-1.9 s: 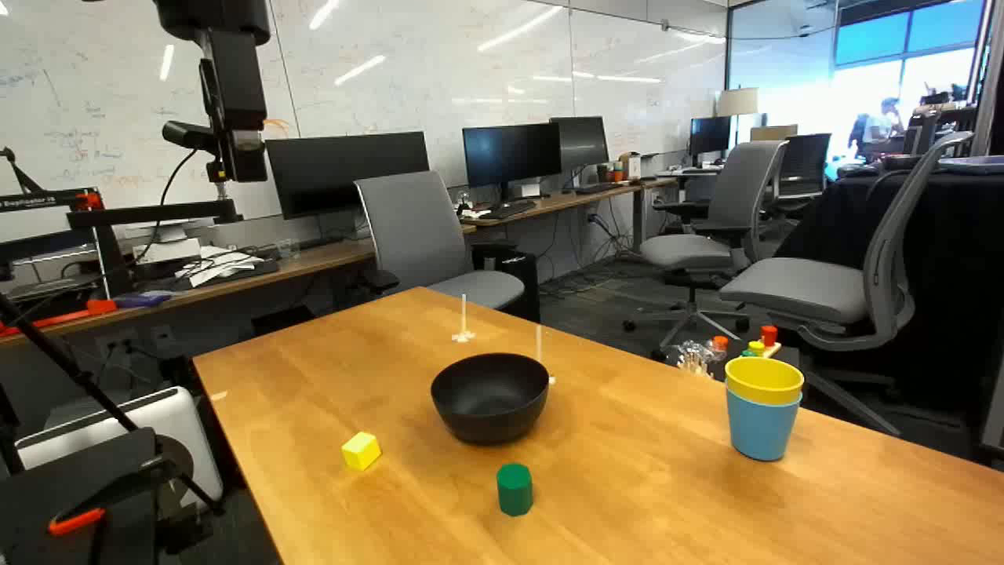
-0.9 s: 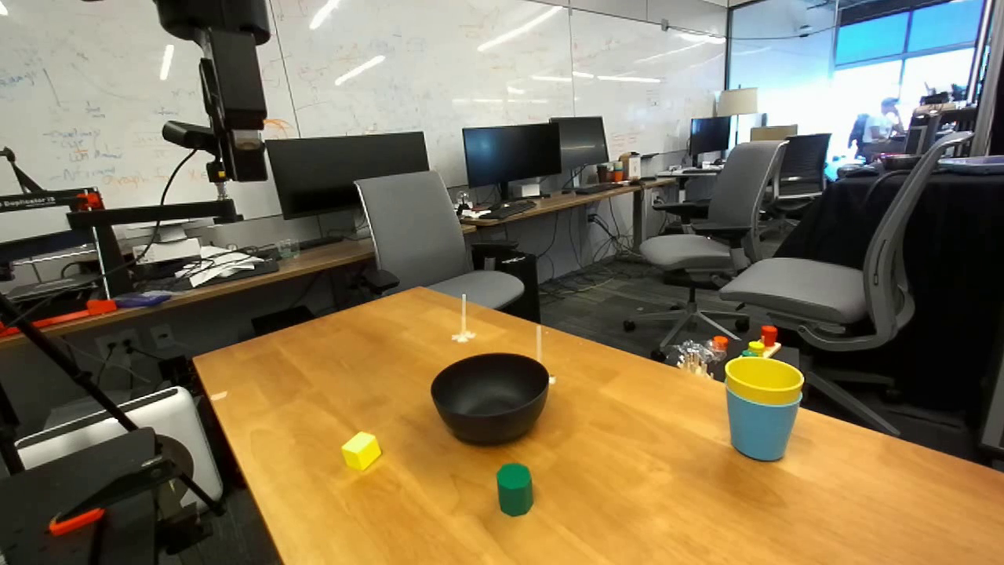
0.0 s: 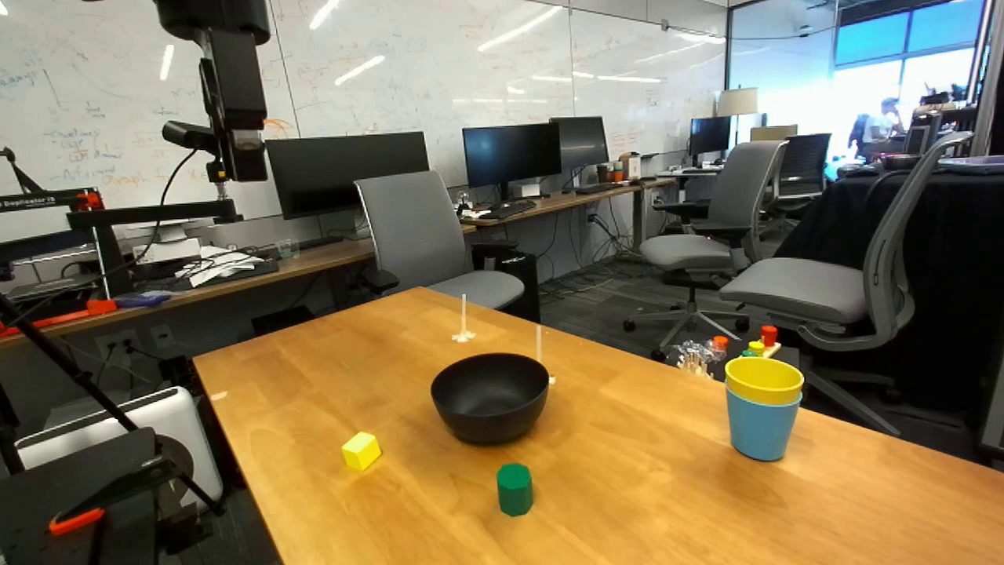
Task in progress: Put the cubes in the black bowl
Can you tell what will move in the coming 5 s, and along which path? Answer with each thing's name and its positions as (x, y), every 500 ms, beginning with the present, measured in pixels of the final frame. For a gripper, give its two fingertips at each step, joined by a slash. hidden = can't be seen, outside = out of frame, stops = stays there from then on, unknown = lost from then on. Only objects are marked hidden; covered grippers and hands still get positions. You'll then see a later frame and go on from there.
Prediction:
yellow cube: (361, 450) (361, 450) (361, 450) (361, 450) (361, 450) (361, 450) (361, 450) (361, 450) (361, 450) (359, 445) (376, 411)
gripper: (253, 179)/(241, 179) (263, 196)/(250, 193) (278, 250)/(259, 237) (301, 295)/(278, 276) (332, 348)/(305, 326) (349, 389)/(319, 366) (358, 419)/(324, 397) (384, 438)/(347, 417) (382, 452)/(350, 433) (373, 451)/(360, 444) (391, 419)/(379, 411)

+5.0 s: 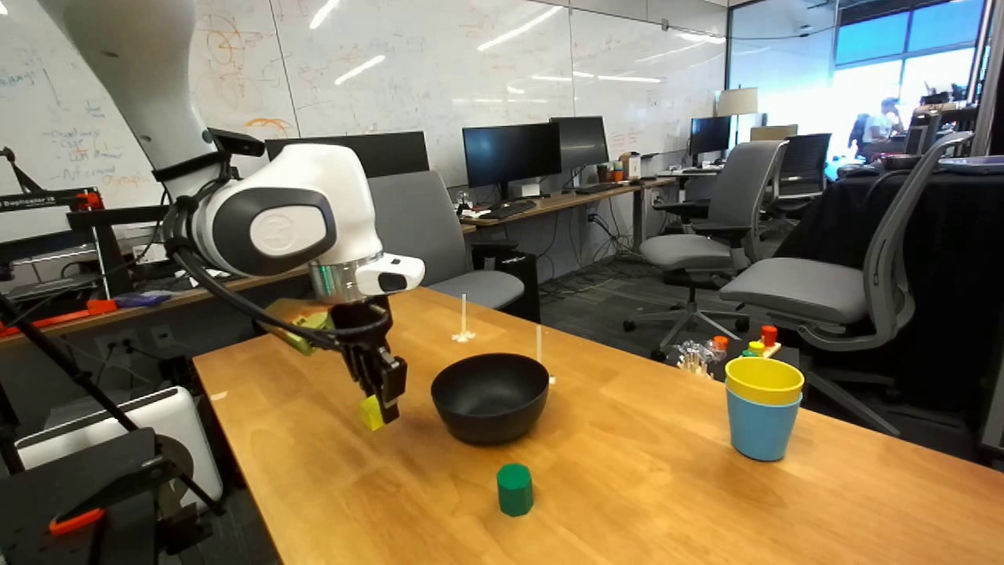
yellow cube: (376, 411) (431, 344) (461, 361) (466, 378) (471, 396) (484, 412) stops
gripper: (391, 419)/(379, 411) (447, 349)/(436, 343) (476, 368)/(468, 360) (485, 404)/(477, 395) (489, 413)/(481, 405) (489, 412)/(475, 398) (488, 379)/(468, 360) (463, 307)/(439, 293) (457, 289)/(428, 279) (497, 291)/(466, 277) (515, 336)/(485, 314)

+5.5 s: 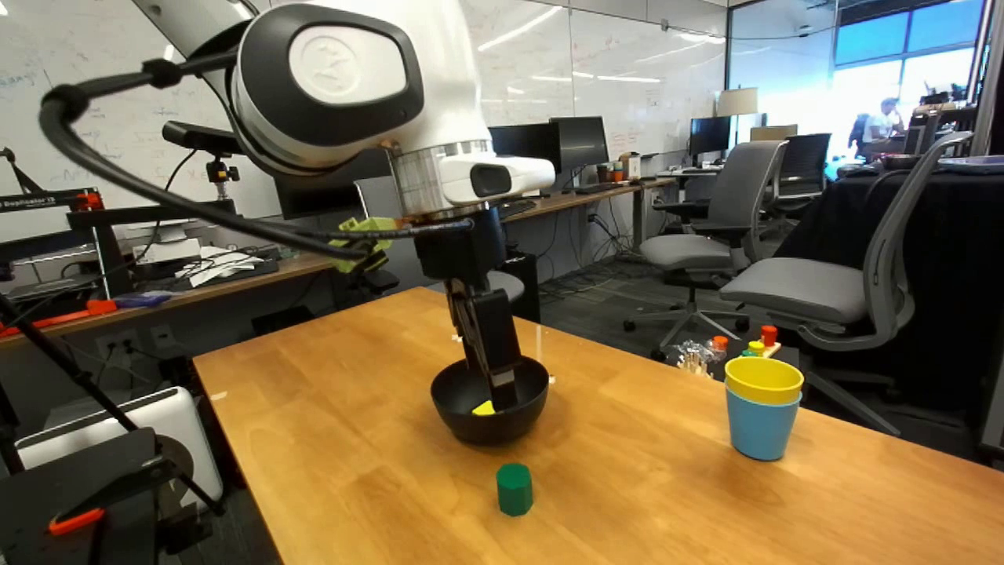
green cylinder block: (515, 490) (515, 490) (515, 490) (515, 490) (515, 490) (517, 491) (522, 480) (501, 419) (477, 350) (450, 383) (440, 394)
gripper: (506, 405)/(480, 371) (512, 452)/(486, 410) (523, 470)/(495, 427) (531, 490)/(501, 445) (527, 505)/(500, 461) (525, 500)/(511, 478) (529, 493)/(514, 471) (539, 404)/(523, 390) (486, 356)/(471, 345) (453, 391)/(439, 379) (444, 401)/(432, 389)

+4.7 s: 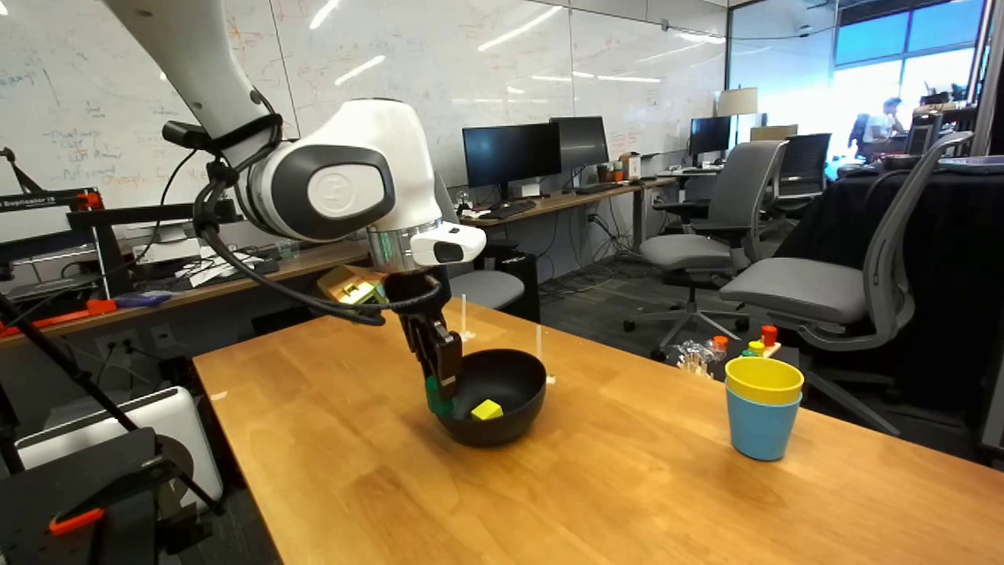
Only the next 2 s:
yellow cube: (488, 414) (469, 422) (473, 423) (479, 423) (485, 424)
green cylinder block: (441, 394) (439, 394) (458, 399) (479, 404) (499, 410)
gripper: (449, 397)/(435, 385) (445, 397)/(433, 386) (457, 390)/(438, 373) (463, 377)/(437, 355) (408, 298)/(376, 279)

